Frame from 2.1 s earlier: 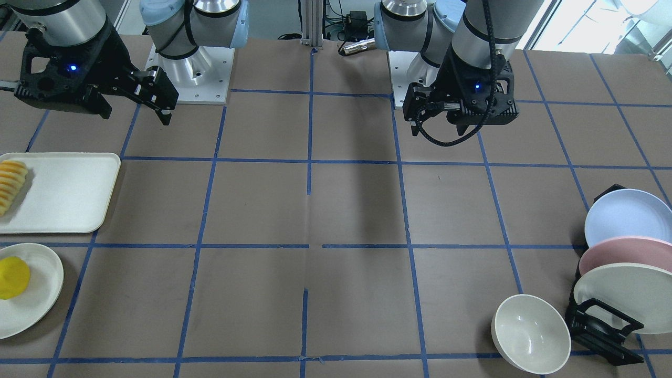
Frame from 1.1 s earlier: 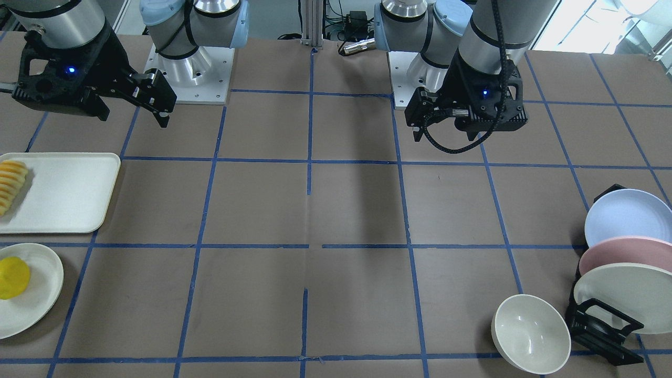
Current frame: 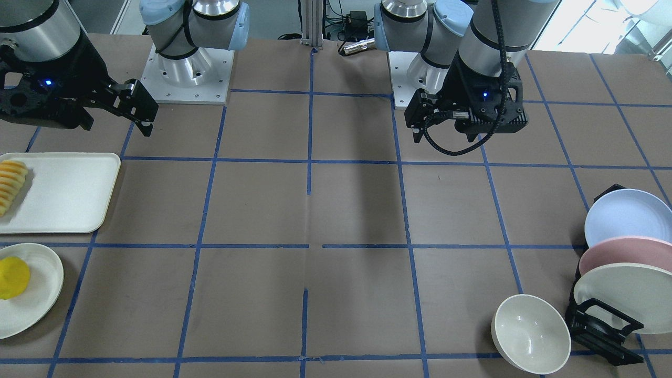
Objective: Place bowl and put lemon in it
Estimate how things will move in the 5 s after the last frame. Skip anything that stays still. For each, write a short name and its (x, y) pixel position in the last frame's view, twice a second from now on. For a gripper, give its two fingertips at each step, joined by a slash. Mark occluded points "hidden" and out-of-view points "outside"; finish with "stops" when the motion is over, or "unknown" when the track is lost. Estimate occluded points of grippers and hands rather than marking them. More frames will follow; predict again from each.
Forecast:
yellow lemon: (10, 277) (10, 277) (10, 277) (10, 277) (10, 277) (10, 277) (10, 277) (9, 278) (6, 278) (3, 279) (1, 260)
robot's left gripper: (466, 139)/(418, 139) (466, 138)/(418, 139) (466, 138)/(418, 139) (466, 138)/(418, 138) (467, 137)/(418, 138) (467, 137)/(418, 138) (487, 167)/(439, 167) (554, 251)/(506, 248) (582, 312)/(536, 307) (574, 331)/(531, 327) (567, 334)/(528, 332)
robot's right gripper: (148, 132)/(93, 126) (136, 143)/(81, 136) (90, 160)/(30, 156) (26, 185)/outside outside outside (15, 262)/outside (26, 264)/outside (29, 269)/outside (18, 270)/outside (1, 256)/outside

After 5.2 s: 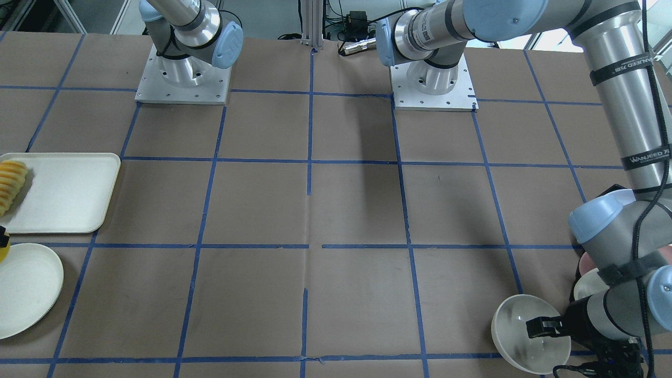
white bowl: (531, 334) (507, 320) (482, 306) (457, 292) (379, 269) (325, 253) (316, 250) (307, 248) (301, 246) stops
yellow lemon: (0, 250) (26, 233) (52, 217) (79, 201) (117, 195) (150, 194) (175, 203) (199, 212) (227, 221) (262, 232) (296, 243)
robot's left gripper: (565, 333)/(528, 332) (546, 332)/(544, 332) (544, 323)/(544, 323) (487, 295)/(487, 295) (393, 265)/(393, 265) (354, 252)/(354, 252) (336, 243)/(336, 243) (337, 240)/(335, 240) (380, 239)/(344, 238) (447, 212)/(402, 211) (474, 177)/(424, 174)
robot's right gripper: (3, 243)/outside (52, 208)/(20, 205) (90, 192)/(56, 189) (102, 192)/(69, 188) (148, 186)/(115, 181) (168, 183)/(136, 177) (176, 186)/(145, 180) (197, 196)/(165, 190) (250, 214)/(220, 209) (291, 227)/(262, 224) (312, 238)/(286, 237)

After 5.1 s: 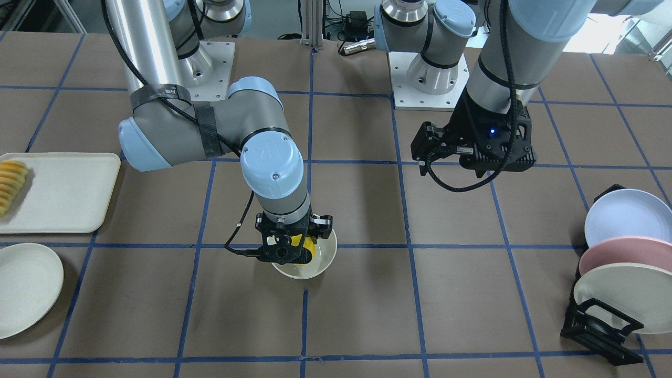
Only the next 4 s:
robot's right gripper: (312, 238)/(286, 237) (311, 238)/(286, 237) (312, 237)/(284, 236) (309, 238)/(268, 236) (235, 214)/(188, 208) (192, 171)/(142, 164) (188, 149)/(137, 146) (175, 140)/(122, 139) (178, 129)/(126, 126)

